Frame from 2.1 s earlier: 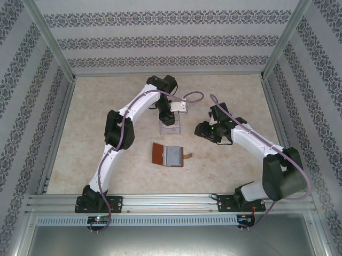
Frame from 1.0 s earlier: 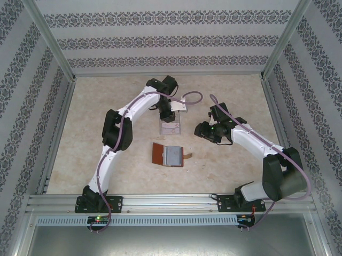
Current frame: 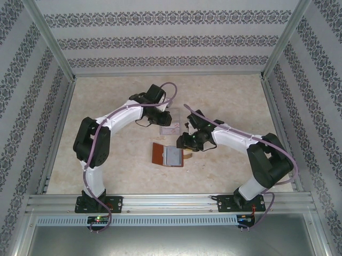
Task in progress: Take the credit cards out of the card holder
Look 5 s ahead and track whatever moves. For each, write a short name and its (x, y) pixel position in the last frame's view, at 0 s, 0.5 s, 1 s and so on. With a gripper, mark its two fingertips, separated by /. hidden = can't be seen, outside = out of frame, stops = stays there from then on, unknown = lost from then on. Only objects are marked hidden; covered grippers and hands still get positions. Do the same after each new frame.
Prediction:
robot's left gripper: (168, 124)/(171, 124) (169, 130)/(172, 130) (174, 145)/(177, 145) (177, 152)/(181, 152) (175, 156)/(180, 155) (166, 155)/(174, 155) (163, 154)/(169, 154) (169, 153)/(169, 153) (164, 154)/(166, 154) (157, 154)/(160, 155) (152, 150)/(157, 151)
robot's right gripper: (177, 147)/(184, 149) (182, 152)/(188, 153) (184, 155)/(190, 156) stops

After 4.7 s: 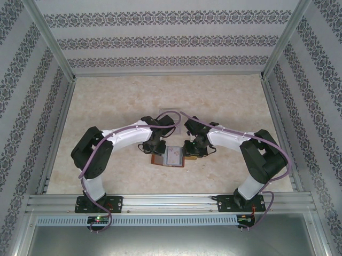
robot's left gripper: (155, 154)/(158, 154) (153, 149)/(158, 150) (166, 151)/(169, 151) (168, 152)/(171, 151) (169, 154)/(171, 154) stops
robot's right gripper: (185, 156)/(191, 156) (186, 154)/(193, 155) (179, 150)/(184, 152) (175, 153)/(180, 154) (176, 153)/(181, 155) (176, 153)/(181, 154) (177, 153)/(182, 155) (179, 152)/(184, 154) (176, 152)/(181, 154) stops

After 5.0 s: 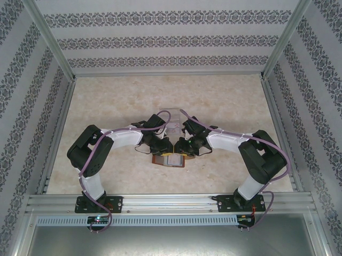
robot's left gripper: (171, 154)/(173, 154) (168, 154)/(170, 154) (172, 154)/(173, 153) (172, 155)/(173, 154) (170, 154)/(173, 154) (167, 153)/(171, 153) (165, 150)/(169, 149) (165, 152)/(170, 150) (167, 153)/(171, 151) (164, 154)/(169, 153) (157, 154)/(161, 154)

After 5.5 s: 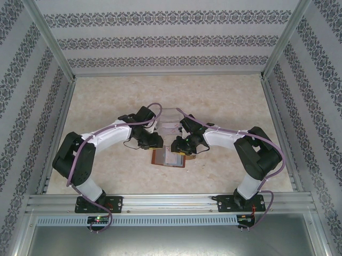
pale pink patterned card: (171, 156) (171, 156) (171, 156) (168, 156) (164, 155) (161, 148) (158, 136) (165, 123) (169, 122) (170, 125) (170, 126)
robot's left gripper: (158, 148)/(163, 148) (165, 152)/(169, 150) (166, 154)/(169, 152) (168, 154)/(169, 153) (165, 151)/(165, 151) (160, 147)/(160, 147) (159, 131)/(159, 131) (169, 116)/(169, 116) (171, 118)/(171, 118) (172, 123)/(172, 123) (172, 124)/(172, 125)
robot's right gripper: (172, 152)/(177, 153) (172, 152)/(177, 153) (172, 152)/(177, 153) (172, 152)/(177, 153) (172, 151)/(178, 153) (175, 150)/(180, 151) (184, 141)/(190, 142) (194, 135)/(200, 136) (201, 136)/(208, 138) (203, 138)/(209, 139) (202, 139)/(208, 141)

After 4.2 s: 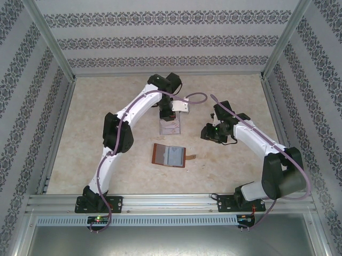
robot's left gripper: (172, 120)/(172, 120) (172, 125)/(172, 125) (172, 121)/(172, 124) (172, 119)/(173, 121) (172, 121)/(172, 123) (174, 116)/(175, 118) (174, 114)/(177, 114) (171, 124)/(173, 124) (176, 139)/(178, 138) (179, 153)/(182, 152) (177, 158)/(180, 157)
robot's right gripper: (203, 137)/(209, 139) (202, 138)/(209, 140) (202, 139)/(208, 141) (202, 139)/(208, 141) (201, 138)/(207, 140) (195, 140)/(202, 142) (187, 145)/(193, 146) (184, 153)/(190, 155) (187, 156)/(193, 158) stops

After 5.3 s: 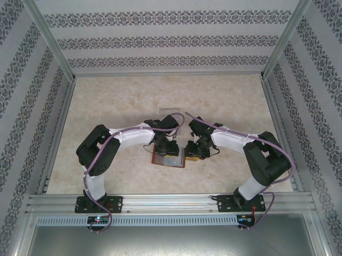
robot's left gripper: (173, 157)/(177, 157) (165, 155)/(172, 156) (163, 153)/(169, 153) (163, 152)/(164, 152) (158, 155)/(160, 155) (152, 153)/(155, 153) (159, 149)/(162, 150) (170, 153)/(172, 153) (169, 153)/(171, 153) (172, 154)/(174, 154) (172, 156)/(174, 156)
robot's right gripper: (187, 157)/(193, 158) (186, 157)/(193, 158) (186, 157)/(193, 158) (186, 157)/(193, 158) (186, 157)/(193, 158) (187, 157)/(194, 158) (186, 156)/(192, 157) (179, 152)/(183, 154) stops

